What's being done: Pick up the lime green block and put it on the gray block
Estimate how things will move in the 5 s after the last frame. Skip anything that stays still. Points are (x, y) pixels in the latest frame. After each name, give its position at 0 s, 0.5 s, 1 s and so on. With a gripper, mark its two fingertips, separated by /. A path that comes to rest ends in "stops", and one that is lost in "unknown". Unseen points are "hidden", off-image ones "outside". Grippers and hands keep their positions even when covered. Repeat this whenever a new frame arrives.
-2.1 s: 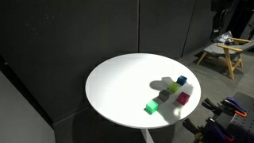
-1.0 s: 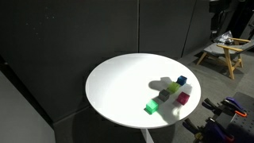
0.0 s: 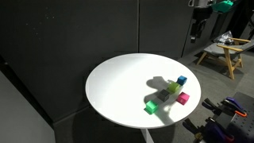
gripper: (199, 39)/(194, 43) (193, 46)/(187, 50) (189, 54)/(182, 58) (183, 59)/(176, 64) (182, 61)/(175, 65) (182, 61)/(175, 66) (181, 64)/(173, 69) (181, 69)/(174, 74) (180, 73)/(173, 78) (181, 77)/(173, 82) (180, 80)/(173, 85)

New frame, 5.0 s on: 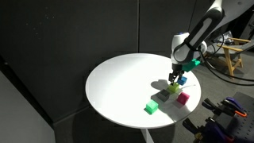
lime green block: (174, 87) (174, 87) (174, 87) (174, 87) (174, 87) (176, 87) (176, 84) (174, 81) (172, 81) (169, 82) (167, 84)
gripper: (180, 80)/(173, 85) (179, 80)/(171, 85) (177, 80)/(170, 85) (177, 82)/(170, 87) (176, 84)/(172, 87) (177, 84)/(173, 87) (177, 81)/(173, 84) (176, 77)/(173, 81) (172, 77)/(168, 81) (168, 78)/(165, 82) (168, 81)/(165, 85)

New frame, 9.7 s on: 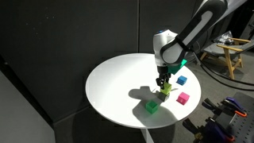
gripper: (167, 84)/(163, 89) (167, 85)/(163, 89) (168, 84)/(162, 89) (168, 83)/(161, 90) (169, 82)/(162, 90) (168, 77)/(161, 85) (170, 75)/(162, 82) (173, 75)/(164, 82) (175, 75)/(165, 81) (177, 71)/(167, 77) (179, 68)/(169, 73)

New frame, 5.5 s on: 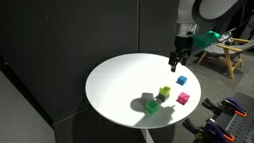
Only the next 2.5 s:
gripper: (184, 65)/(174, 71) (188, 63)/(178, 70) (190, 59)/(179, 65) (193, 56)/(181, 61) stops

